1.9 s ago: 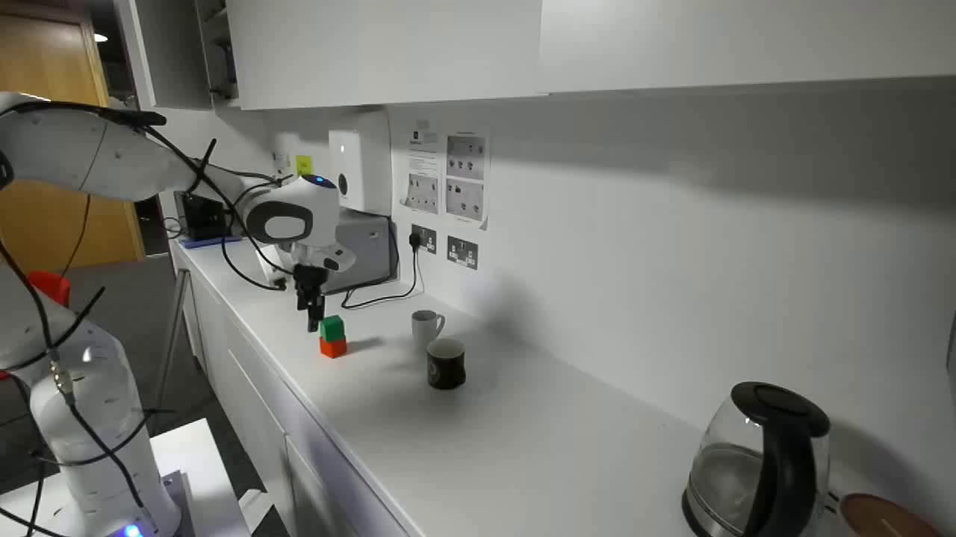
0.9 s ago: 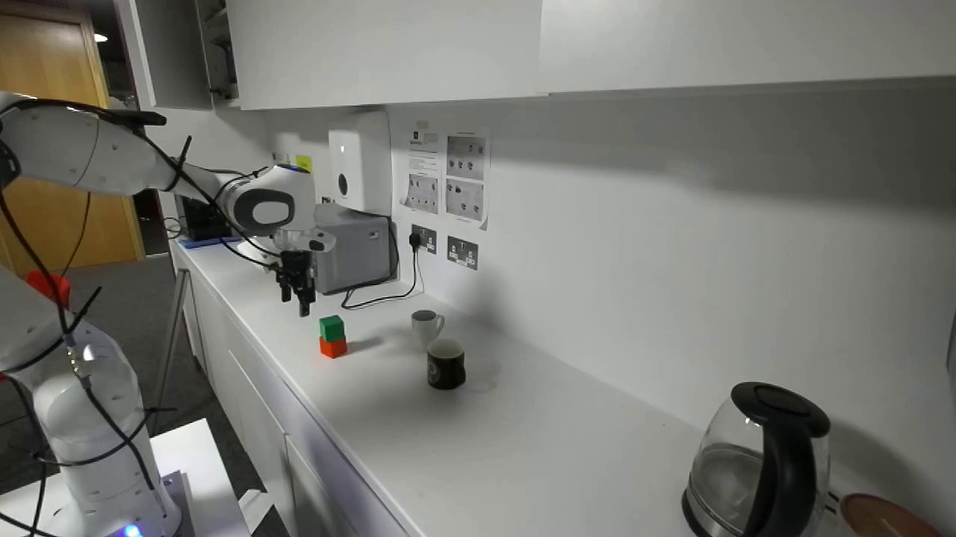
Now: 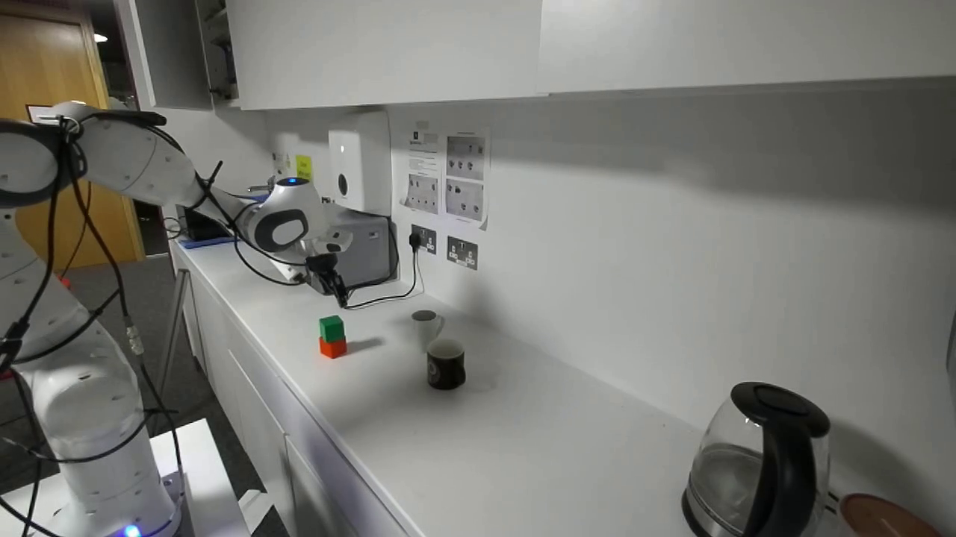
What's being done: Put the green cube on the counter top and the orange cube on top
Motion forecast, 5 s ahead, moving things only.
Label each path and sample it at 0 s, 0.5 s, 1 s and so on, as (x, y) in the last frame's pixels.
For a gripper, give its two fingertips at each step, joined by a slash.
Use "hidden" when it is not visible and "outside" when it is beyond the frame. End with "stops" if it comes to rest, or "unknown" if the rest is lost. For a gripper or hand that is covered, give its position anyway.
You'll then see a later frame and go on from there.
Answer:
green cube: (332, 328) (332, 328) (332, 328) (332, 328) (332, 328) (332, 328) (332, 328) (332, 330) (335, 332) (340, 341) (344, 350)
gripper: (344, 305)/(330, 292) (355, 315)/(343, 302) (337, 325)/(329, 310) (324, 323)/(316, 307) (330, 319)/(318, 306) (334, 325)/(322, 313) (342, 332)/(330, 320) (343, 335)/(335, 327) (345, 335)/(338, 328) (359, 337)/(354, 328) (355, 354)/(351, 345)

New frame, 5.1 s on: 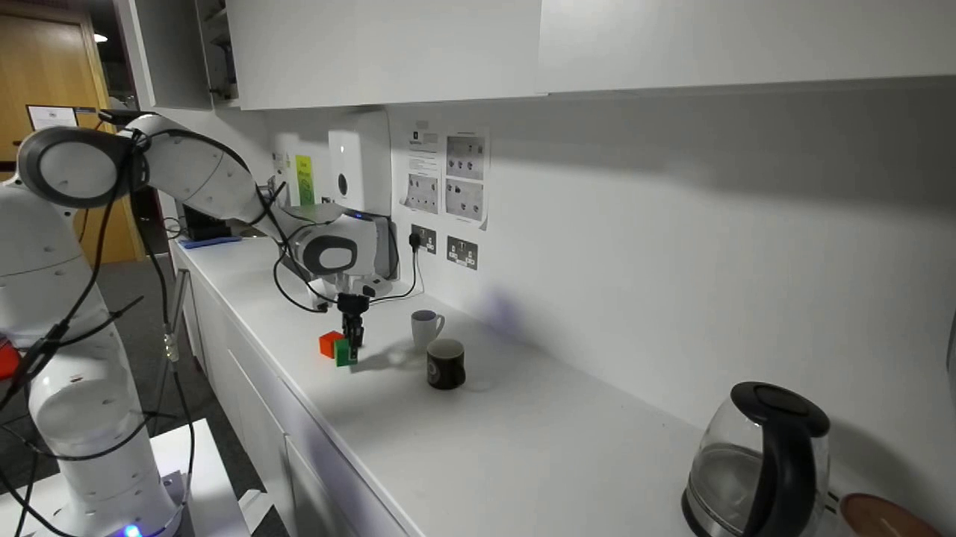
gripper: (353, 358)/(349, 348) (356, 364)/(352, 354) (361, 369)/(357, 358) (362, 371)/(355, 354) (354, 355)/(347, 339) (331, 326)/(321, 312) (321, 317)/(305, 306) (325, 327)/(306, 318) (335, 327)/(316, 318) (349, 332)/(330, 323) (354, 341)/(335, 330)

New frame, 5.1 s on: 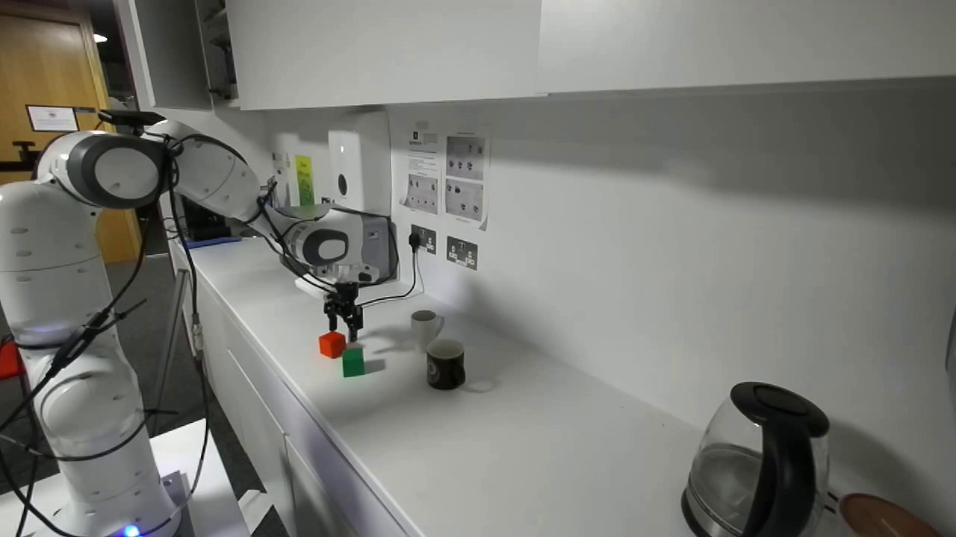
gripper: (353, 341)/(335, 330) (351, 341)/(333, 329) (350, 342)/(332, 330) (347, 336)/(329, 325) (340, 339)/(322, 328) (335, 340)/(313, 330) (330, 338)/(309, 325) (329, 338)/(307, 325) (334, 336)/(311, 324) (338, 337)/(315, 326) (341, 341)/(318, 330)

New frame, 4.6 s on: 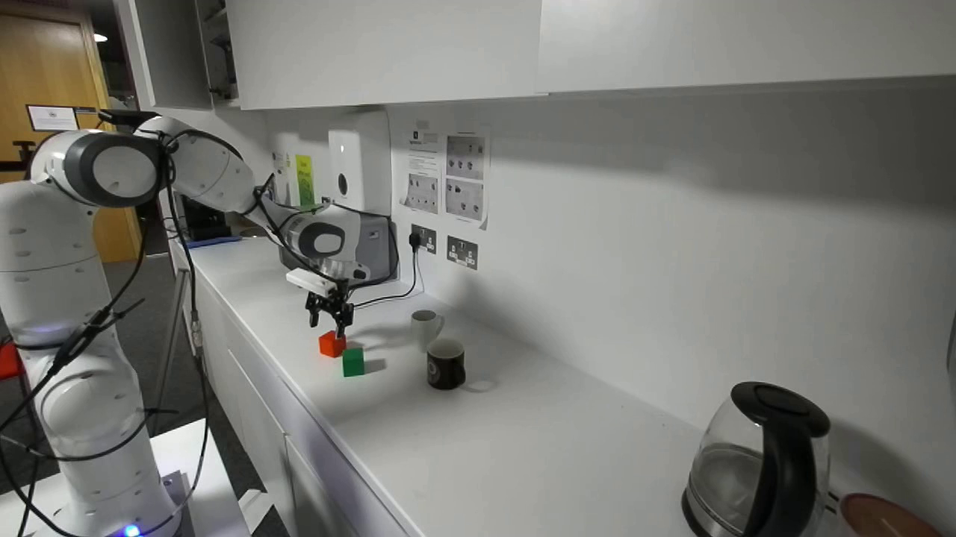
orange cube: (333, 345) (333, 345) (333, 345) (333, 345) (332, 345) (322, 338) (314, 320) (322, 306) (337, 315) (344, 329) (346, 335)
gripper: (339, 338)/(316, 327) (342, 341)/(319, 330) (348, 342)/(324, 330) (349, 346)/(326, 335) (343, 348)/(329, 340) (334, 345)/(321, 336) (319, 327)/(309, 317) (329, 309)/(324, 299) (343, 322)/(341, 310) (349, 340)/(350, 326) (350, 343)/(352, 331)

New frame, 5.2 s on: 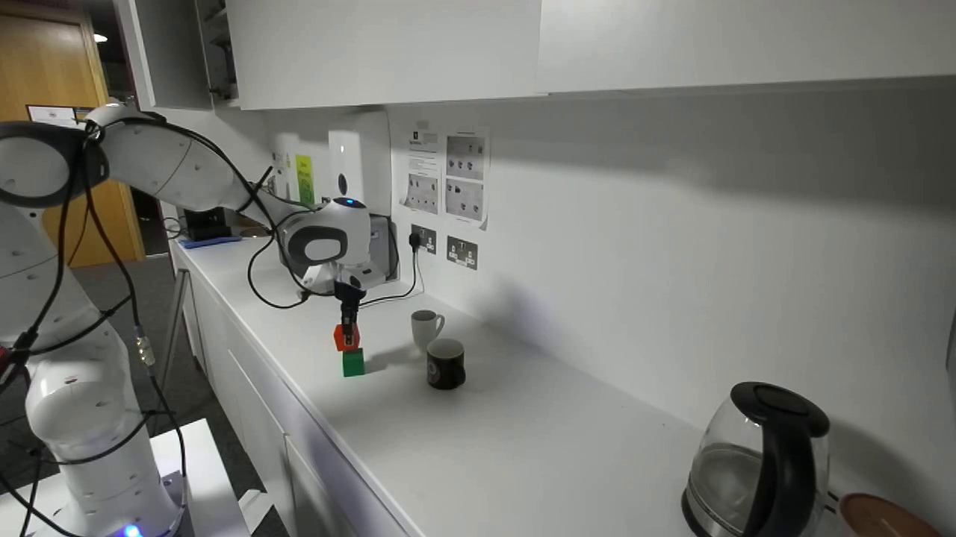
gripper: (351, 344)/(353, 332) (350, 346)/(352, 334) (348, 350)/(351, 338) (350, 351)/(352, 339) (350, 352)/(352, 340) (350, 351)/(352, 339) (350, 350)/(352, 339) (352, 350)/(354, 338) (352, 352)/(355, 333) (353, 338)/(355, 319) (314, 305)/(313, 289)

